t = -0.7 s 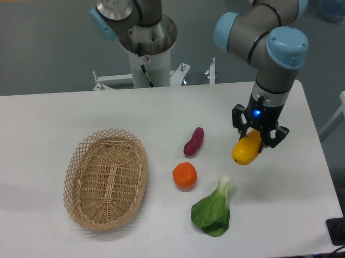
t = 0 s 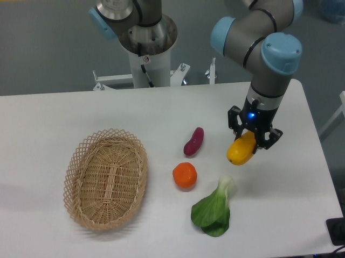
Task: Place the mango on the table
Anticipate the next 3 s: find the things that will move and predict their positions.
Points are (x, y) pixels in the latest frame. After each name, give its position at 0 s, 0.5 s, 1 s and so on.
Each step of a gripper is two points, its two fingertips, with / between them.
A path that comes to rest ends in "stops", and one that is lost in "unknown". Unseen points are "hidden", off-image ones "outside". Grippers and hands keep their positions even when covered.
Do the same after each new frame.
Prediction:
yellow mango: (242, 148) (236, 144) (230, 139) (228, 138) (228, 139) (231, 140) (232, 139)
gripper: (253, 150)/(239, 142) (244, 150)/(233, 142) (240, 140)/(231, 131) (238, 140)/(228, 130) (238, 141)/(227, 131) (245, 144)/(225, 126) (261, 150)/(237, 133)

